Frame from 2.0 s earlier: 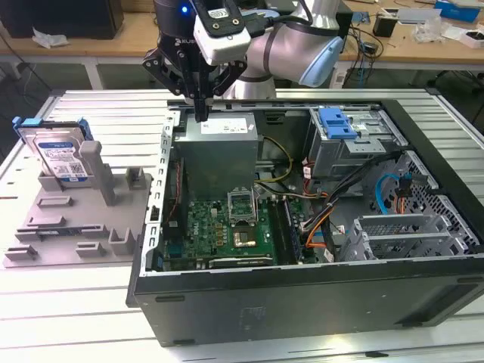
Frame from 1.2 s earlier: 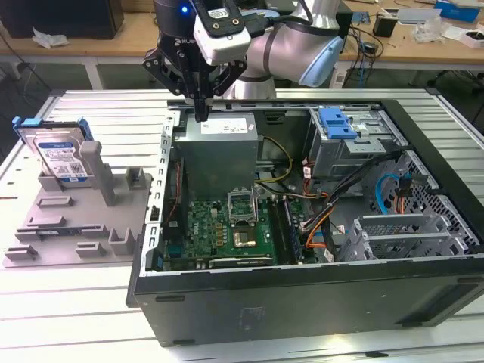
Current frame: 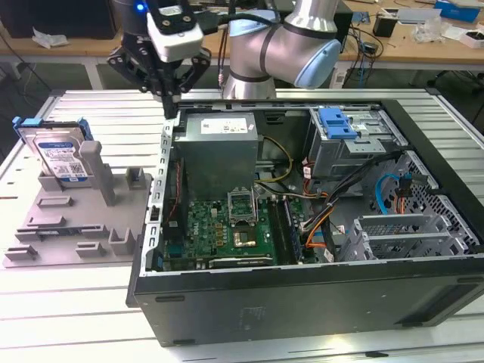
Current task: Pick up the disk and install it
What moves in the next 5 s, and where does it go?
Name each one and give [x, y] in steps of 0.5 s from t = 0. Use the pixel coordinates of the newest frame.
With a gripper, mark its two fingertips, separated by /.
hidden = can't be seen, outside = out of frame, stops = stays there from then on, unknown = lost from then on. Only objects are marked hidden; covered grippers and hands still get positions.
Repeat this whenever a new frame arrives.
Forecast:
gripper: [172, 114]/[171, 114] [152, 110]/[152, 110] [133, 108]/[133, 108] [111, 107]/[110, 107] [95, 106]/[95, 106] [79, 103]/[79, 103] [66, 100]/[66, 100] [55, 97]/[54, 97] stops

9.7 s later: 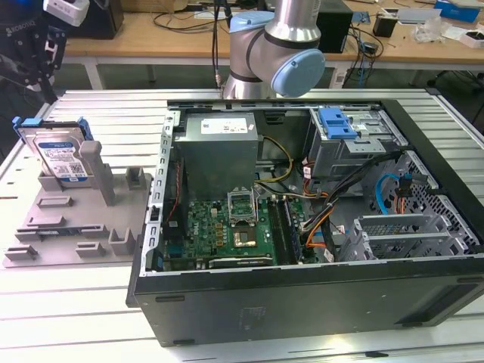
gripper: [47, 99]/[46, 99] [48, 98]/[44, 101] [51, 94]/[39, 105] [50, 95]/[40, 106] [50, 93]/[39, 107] [50, 93]/[39, 107] [50, 92]/[39, 105] [44, 91]/[33, 105] [42, 92]/[33, 106] [40, 93]/[31, 107] [35, 95]/[26, 109]

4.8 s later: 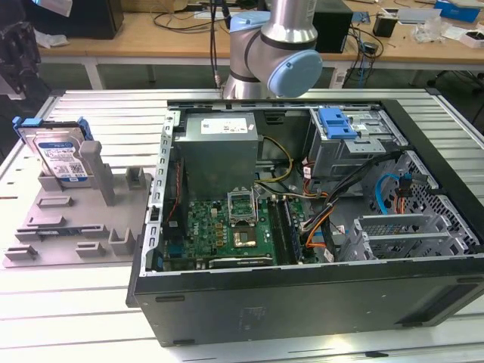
gripper: [35, 94]/[26, 108] [34, 96]/[26, 110] [34, 97]/[26, 111] [35, 99]/[26, 113] [35, 100]/[26, 114] [35, 102]/[26, 116] [35, 103]/[26, 117] [35, 104]/[26, 118] [35, 105]/[27, 119] stops

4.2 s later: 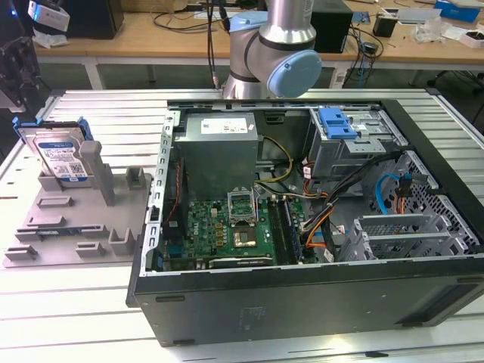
gripper: [35, 106]/[27, 120] [35, 107]/[27, 121] [36, 109]/[27, 123] [36, 112]/[28, 126] [37, 113]/[29, 127] [38, 115]/[30, 129] [38, 116]/[30, 130] [39, 117]/[31, 132] stops

